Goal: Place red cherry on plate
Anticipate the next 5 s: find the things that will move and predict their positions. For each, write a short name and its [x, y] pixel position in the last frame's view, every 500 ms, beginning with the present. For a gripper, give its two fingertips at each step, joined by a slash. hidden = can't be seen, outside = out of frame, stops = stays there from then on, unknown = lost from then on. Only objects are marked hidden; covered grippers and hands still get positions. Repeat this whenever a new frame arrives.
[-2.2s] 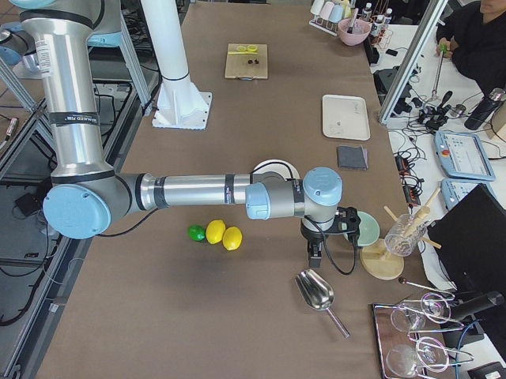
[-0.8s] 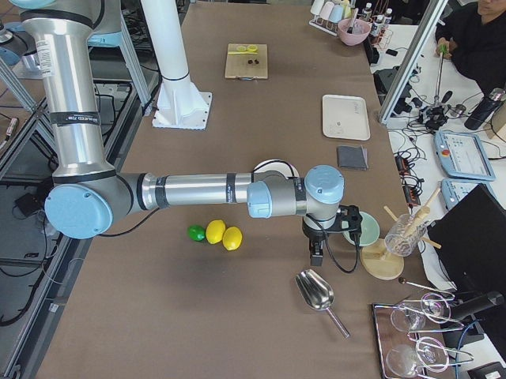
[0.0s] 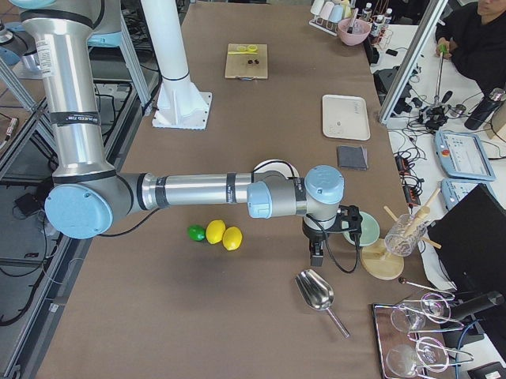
round white plate: [275, 178] [275, 178] [275, 178] [275, 178] [275, 178] [275, 178] [275, 178] [274, 178] [273, 177] [271, 166] [277, 132]
robot's right gripper: [313, 233]/[314, 261] [311, 234]/[312, 262] [311, 233]/[313, 261] [314, 221]/[318, 246] [309, 195]/[313, 217] [294, 183]/[300, 203] [282, 186]/[289, 205] [280, 194]/[283, 204] [279, 199]/[280, 200] [277, 181]/[278, 182] [285, 147]/[285, 148]

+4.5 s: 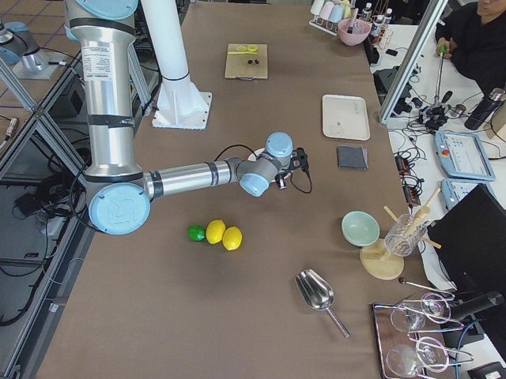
round white plate: [270, 164] [277, 130] [280, 113] [281, 106] stops
robot's left gripper: outside outside outside outside outside outside outside [309, 3]/[306, 8] [295, 28]/[295, 35] [274, 41]/[274, 49] [259, 47]/[258, 56]
robot's right gripper: [278, 179]/[278, 180] [286, 145]/[286, 146] [281, 120]/[281, 121] [279, 114]/[279, 115] [278, 118]/[278, 119] [279, 115]/[278, 122] [289, 104]/[288, 120] [306, 114]/[304, 132] [314, 139]/[314, 157] [317, 152]/[317, 172] [317, 157]/[318, 176]

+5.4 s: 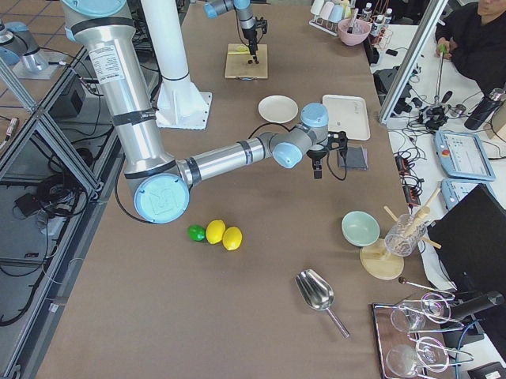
pair of dark red cherries: [253, 62] [253, 62] [253, 62] [258, 58] [269, 52] [279, 47] [289, 62] [285, 84] [281, 106] [276, 109] [276, 109]
robot's left gripper: [255, 50]/[254, 58] [253, 56]/[253, 59] [254, 56]/[253, 59] [255, 58]/[254, 58] [265, 48]/[265, 48] [279, 43]/[279, 43] [290, 56]/[290, 57] [284, 85]/[284, 85] [280, 101]/[280, 102] [277, 102]/[277, 105] [279, 86]/[279, 96]

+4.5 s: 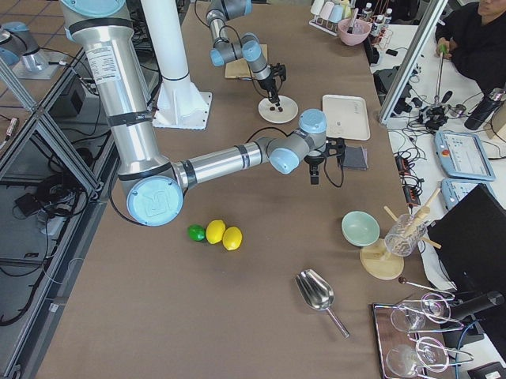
robot's left gripper: [277, 102]/[277, 105] [280, 84]/[279, 95] [309, 46]/[306, 57] [321, 25]/[319, 36] [315, 6]/[315, 15] outside outside stops
robot's right gripper: [314, 162]/[315, 182] [315, 161]/[315, 181] [317, 172]/[318, 192] [319, 202]/[323, 224] [306, 240]/[308, 267] [295, 248]/[295, 276] [294, 249]/[293, 277] [295, 246]/[295, 274] stops

